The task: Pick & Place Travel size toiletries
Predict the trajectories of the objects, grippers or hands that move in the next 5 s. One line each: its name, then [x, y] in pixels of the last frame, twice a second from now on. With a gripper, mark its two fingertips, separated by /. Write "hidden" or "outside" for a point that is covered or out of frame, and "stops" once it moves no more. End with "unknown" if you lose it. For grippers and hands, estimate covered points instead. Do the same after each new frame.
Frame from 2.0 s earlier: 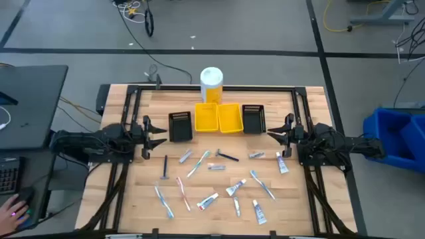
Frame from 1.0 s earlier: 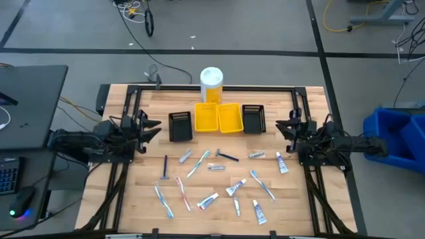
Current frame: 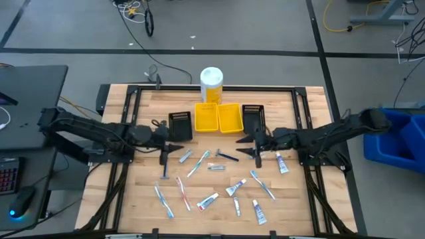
small gray tube: [185, 156] [185, 156] [185, 156] [186, 157] [188, 152] [190, 144] hidden hidden hidden hidden hidden
robot's left gripper: [184, 142]/[184, 148] [184, 158]/[185, 163] [181, 157]/[183, 162] [180, 158]/[182, 161] [186, 157]/[187, 160] [178, 133]/[179, 136] [174, 125]/[176, 127] [175, 129]/[177, 132] [173, 129]/[177, 133] [178, 131]/[181, 136] [180, 126]/[182, 131]

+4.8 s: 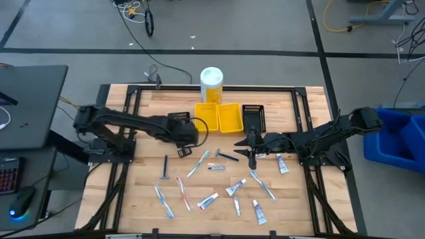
teal and white toothbrush: [198, 164] [198, 164] [198, 164] [198, 164] [198, 164] [199, 163] [202, 162] [208, 137] [202, 122] stops
dark blue razor: [227, 156] [227, 156] [227, 156] [227, 156] [227, 156] [227, 156] [242, 164] stops
robot's left gripper: [183, 132]/[185, 138] [184, 138]/[186, 143] [190, 155]/[192, 160] [193, 162]/[195, 168] [193, 165]/[195, 172] [193, 166]/[194, 170] [195, 164]/[196, 165] [201, 139]/[202, 140] [196, 125]/[197, 125] [197, 121]/[199, 121] [200, 118]/[203, 120]

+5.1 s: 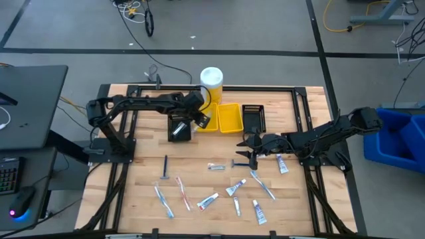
white and blue toothpaste tube: [236, 187] [236, 187] [236, 187] [236, 187] [236, 187] [236, 187] [235, 187] [234, 187] [224, 156] [225, 123] [229, 113]
robot's left gripper: [200, 119]/[203, 121] [197, 118]/[199, 121] [187, 123]/[187, 128] [182, 132]/[182, 136] [185, 138]/[185, 143] stops
robot's right gripper: [236, 152]/[237, 146] [236, 152]/[237, 146] [237, 152]/[237, 146] [236, 153]/[237, 146] [237, 175]/[234, 166] [237, 189]/[235, 181] [240, 187]/[237, 180] [238, 186]/[237, 183] [224, 165]/[224, 161] [229, 120]/[231, 117] [232, 115]/[235, 113]

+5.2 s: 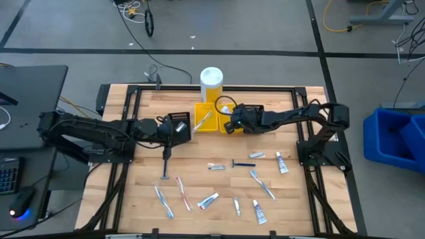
robot's right gripper: [232, 118]/[235, 116] [231, 121]/[234, 118] [229, 121]/[234, 117] [228, 121]/[233, 115] [223, 126]/[226, 120] [226, 156]/[225, 149] [243, 170]/[244, 163] [244, 166]/[246, 159] [239, 164]/[240, 157] [238, 166]/[238, 160] [244, 173]/[241, 164]

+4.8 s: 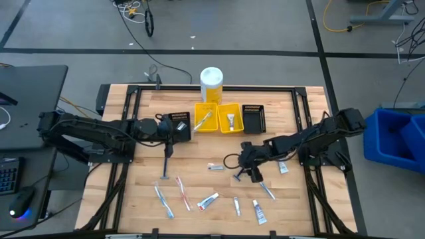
dark blue razor: [242, 171] [242, 171] [240, 167] hidden hidden hidden hidden hidden hidden [253, 120] [253, 120]
robot's right gripper: [242, 172]/[239, 163] [244, 172]/[241, 166] [240, 170]/[239, 168] [240, 144]/[240, 143] [254, 114]/[256, 113] [253, 119]/[254, 118] [252, 121]/[255, 119] [242, 113]/[246, 109] [224, 141]/[223, 135] [224, 146]/[223, 136] [254, 160]/[253, 152]

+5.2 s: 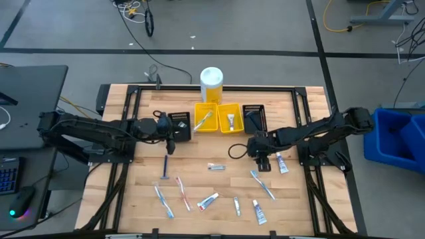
small gray tube: hidden hidden [238, 152] [218, 140] [208, 138] [202, 136] [200, 135] [199, 136] [194, 134] [186, 130] [179, 125]
robot's left gripper: [186, 129]/[187, 133] [186, 129]/[187, 133] [185, 128]/[187, 132] [196, 132]/[197, 136] [206, 140]/[206, 145] [206, 138]/[206, 147] [206, 138]/[206, 145] [206, 141]/[206, 144] [202, 140]/[202, 142] [177, 126]/[179, 128] [174, 127]/[175, 128]
robot's right gripper: [255, 159]/[254, 151] [253, 158]/[253, 152] [236, 155]/[236, 153] [216, 140]/[217, 138] [208, 140]/[209, 138] [203, 138]/[203, 136] [200, 136]/[201, 134] [200, 138]/[200, 136] [203, 144]/[205, 137] [207, 146]/[210, 137] [207, 142]/[210, 135]

